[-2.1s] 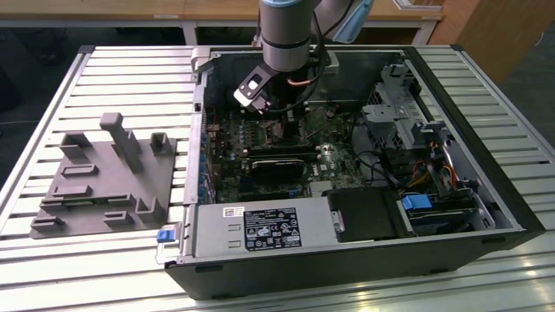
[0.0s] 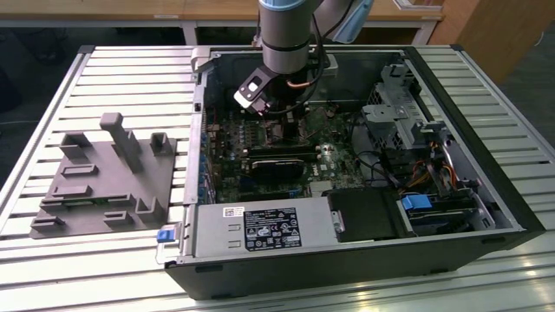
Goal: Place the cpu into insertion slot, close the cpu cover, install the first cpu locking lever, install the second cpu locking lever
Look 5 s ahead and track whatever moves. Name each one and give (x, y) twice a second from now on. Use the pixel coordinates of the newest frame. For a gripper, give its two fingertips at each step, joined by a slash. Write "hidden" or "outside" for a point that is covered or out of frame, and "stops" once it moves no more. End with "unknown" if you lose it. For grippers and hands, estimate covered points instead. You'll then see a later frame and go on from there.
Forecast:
gripper: (288, 146)/(284, 129) (287, 146)/(284, 128) (287, 146)/(284, 128) (288, 144)/(285, 127) (288, 142)/(285, 125) (287, 139)/(286, 130) (287, 136)/(286, 133) stops

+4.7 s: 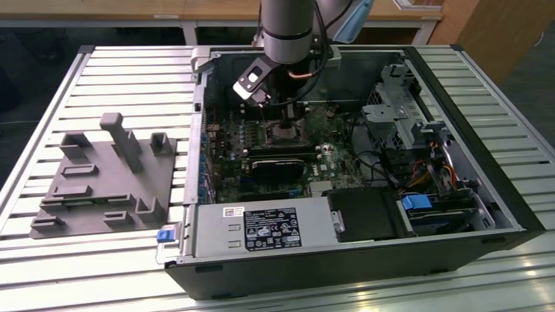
gripper: (286, 133)/(286, 133) (286, 132)/(286, 131) (286, 130)/(286, 130) (287, 128)/(287, 128) (287, 123)/(287, 123) (287, 118)/(287, 118) (287, 118)/(287, 118) (289, 118)/(288, 118) (291, 118)/(291, 118) (293, 116)/(293, 116) (300, 116)/(300, 116)

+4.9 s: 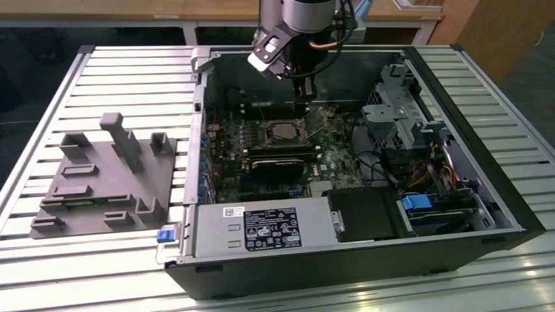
gripper: (298, 116)/(298, 116) (301, 116)/(301, 116) (303, 117)/(303, 117) (306, 117)/(306, 117) (310, 117)/(310, 117) (313, 118)/(313, 117) (315, 118)/(315, 118) (321, 118)/(321, 118) (324, 118)/(324, 118) (327, 117)/(327, 117) (329, 117)/(329, 117)

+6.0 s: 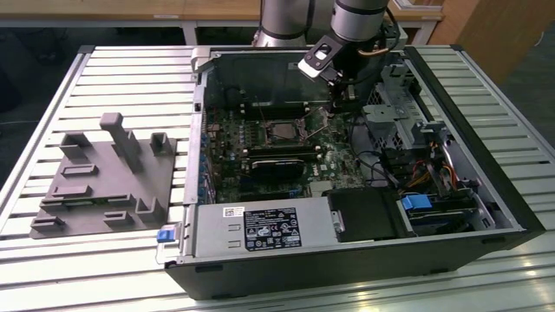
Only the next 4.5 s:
metal CPU socket cover: (315, 123) (315, 123) (315, 123) (315, 123) (314, 122) (311, 121) (309, 120) (306, 119) (304, 118) (302, 117)
gripper: (333, 117)/(332, 117) (333, 119)/(333, 118) (333, 119)/(333, 119) (333, 120)/(333, 120) (330, 121)/(330, 121) (326, 121)/(326, 121) (322, 121)/(322, 121) (317, 122)/(317, 121) (313, 122)/(313, 122) (309, 122)/(309, 122)

